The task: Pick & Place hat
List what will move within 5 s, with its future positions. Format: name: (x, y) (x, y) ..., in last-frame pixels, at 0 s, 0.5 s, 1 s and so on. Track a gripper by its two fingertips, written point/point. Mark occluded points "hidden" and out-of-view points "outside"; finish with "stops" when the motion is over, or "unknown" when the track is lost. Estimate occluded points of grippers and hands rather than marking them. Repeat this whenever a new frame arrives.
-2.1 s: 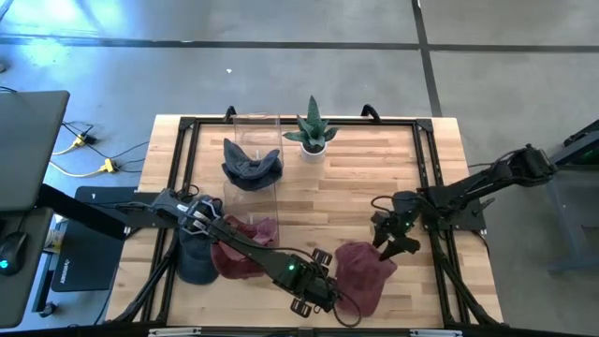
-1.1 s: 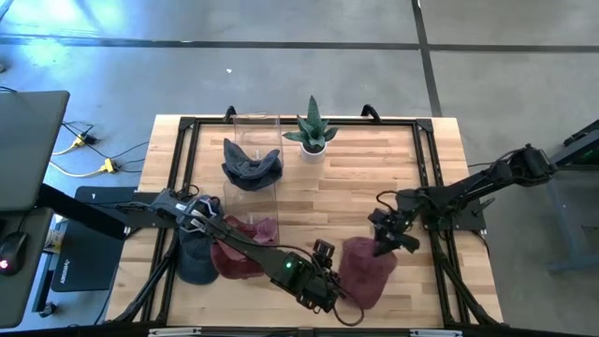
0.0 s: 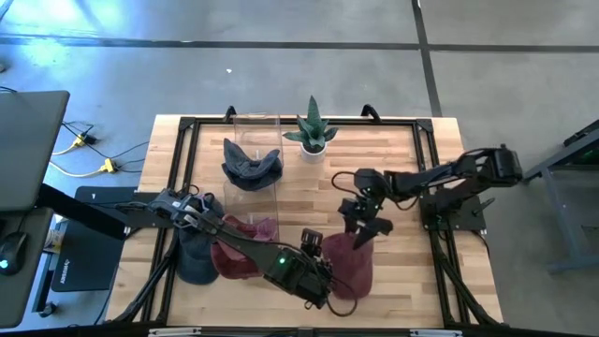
maroon cap: (347, 265) (349, 266) (350, 266) (351, 267) (352, 264) (363, 257) (365, 249) (367, 241) (369, 243) (367, 248) (362, 249)
robot's left gripper: (320, 249)/(317, 260) (327, 256)/(324, 267) (327, 259)/(324, 270) (330, 260)/(327, 271) (336, 265)/(332, 276) (344, 263)/(339, 274) (317, 230)/(314, 241) (345, 224)/(343, 236) (366, 216)/(363, 228) (367, 228)/(361, 244) (368, 237)/(358, 253)
robot's right gripper: (354, 249)/(345, 244) (362, 241)/(357, 233) (375, 254)/(366, 248) (382, 256)/(369, 253) (374, 252)/(370, 250) (381, 254)/(381, 254) (365, 225)/(365, 225) (373, 232)/(372, 232) (374, 244)/(373, 243) (371, 247)/(371, 247) (369, 248)/(369, 247)

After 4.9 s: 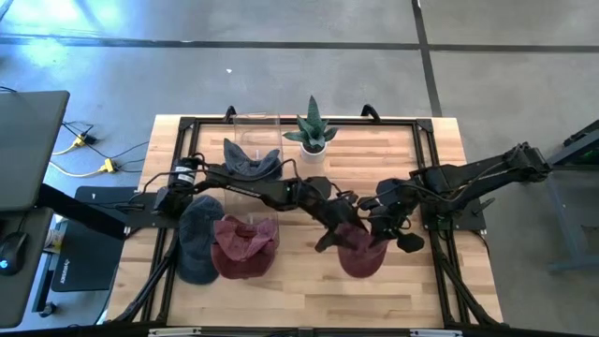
maroon cap: (362, 248) (360, 251) (354, 254) (333, 257) (306, 225) (273, 214) (252, 213) (251, 224) (250, 236) (247, 241) (247, 242)
robot's left gripper: (368, 235)/(359, 251) (365, 241)/(358, 252) (361, 250)/(361, 251) (344, 256)/(344, 256) (315, 213)/(315, 213) (272, 187)/(272, 187) (259, 218)/(259, 218) (250, 235)/(250, 235) (246, 242)/(246, 242) (245, 248)/(245, 253) (249, 242)/(250, 256)
robot's right gripper: (369, 248)/(369, 247) (369, 248)/(368, 248) (374, 252)/(372, 250) (390, 251)/(384, 243) (372, 259)/(367, 251) stops

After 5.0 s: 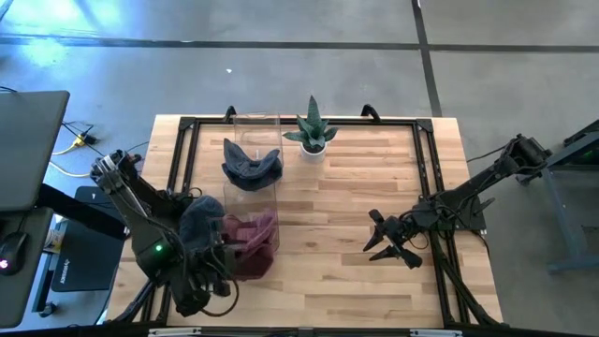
maroon cap: (247, 242) (243, 247) (239, 252) (238, 254) (238, 256) (239, 256) stops
robot's left gripper: (249, 242)/(250, 256) (266, 229)/(266, 230) (261, 244)/(261, 244) (246, 251)/(246, 251) (247, 256)/(247, 256) (230, 229)/(230, 229) (210, 217)/(210, 217) (198, 197)/(202, 200) (185, 206)/(196, 214) (189, 211)/(199, 220) (198, 216)/(206, 225)

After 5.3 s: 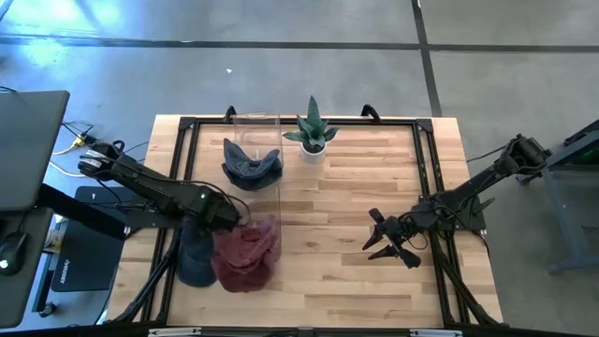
dark blue cap: (198, 246) (201, 239) (206, 205) (240, 175) (276, 178) (335, 188) (348, 193) (347, 217) (346, 247) stops
robot's left gripper: (200, 221)/(204, 227) (195, 214)/(195, 215) (212, 199)/(212, 199) (225, 165)/(225, 165) (255, 165)/(255, 165) (324, 175)/(324, 175) (339, 181)/(339, 181) (336, 237)/(336, 237) (333, 257)/(333, 257) (338, 261)/(338, 261) (339, 262)/(339, 262)
robot's right gripper: (369, 259)/(363, 251) (369, 259)/(363, 250) (369, 259)/(363, 251) (369, 259)/(364, 251) (369, 259)/(363, 251) (376, 250)/(372, 242) (383, 235)/(383, 232) (382, 237)/(382, 237) (375, 249)/(375, 248) (375, 285)/(369, 273) (359, 277)/(358, 266)

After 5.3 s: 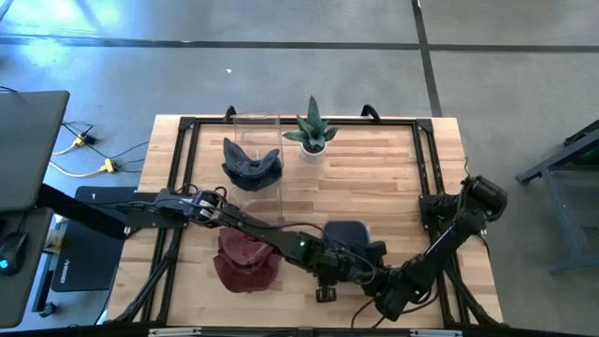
dark blue cap: (347, 253) (354, 256) (354, 260) (355, 258) (354, 261) (356, 264) (358, 267) (365, 268) (363, 265) (357, 258) (354, 263)
robot's left gripper: (336, 273)/(336, 279) (345, 270)/(343, 287) (334, 283)/(328, 299) (340, 267)/(337, 284) (364, 287)/(361, 304) (357, 289)/(354, 306) (354, 268)/(354, 285) (366, 258)/(367, 274) (363, 261)/(365, 277) (355, 243)/(358, 259) (350, 246)/(352, 262)
robot's right gripper: (363, 269)/(363, 268) (377, 269)/(377, 269) (381, 269)/(381, 268) (381, 278)/(381, 277) (378, 278)/(378, 277) (378, 278)/(376, 273) (394, 281)/(387, 270) (388, 303)/(380, 293) (382, 299)/(375, 289) (370, 287)/(367, 282) (371, 288)/(370, 286)

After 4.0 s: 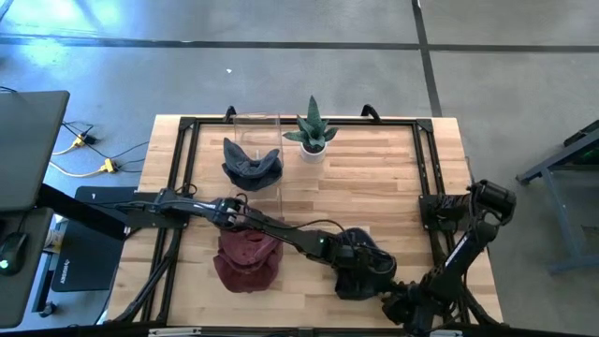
dark blue cap: (363, 265) (357, 258) (354, 263) (367, 294) (365, 295) (362, 284) stops
robot's left gripper: (363, 261)/(365, 277) (355, 243)/(358, 259) (350, 246)/(352, 262) (348, 257)/(352, 271) (336, 256)/(338, 272) (341, 249)/(343, 266) (354, 247)/(357, 265) (352, 247)/(357, 261) (344, 246)/(349, 261) (344, 262)/(344, 263) (348, 257)/(348, 257)
robot's right gripper: (382, 299)/(375, 289) (370, 287)/(367, 282) (371, 288)/(370, 286) (378, 291)/(376, 289) (365, 274)/(363, 273) (364, 255)/(359, 250) (371, 241)/(367, 233) (384, 274)/(378, 264) (384, 288)/(378, 277) (378, 273)/(375, 263) (379, 263)/(377, 253)

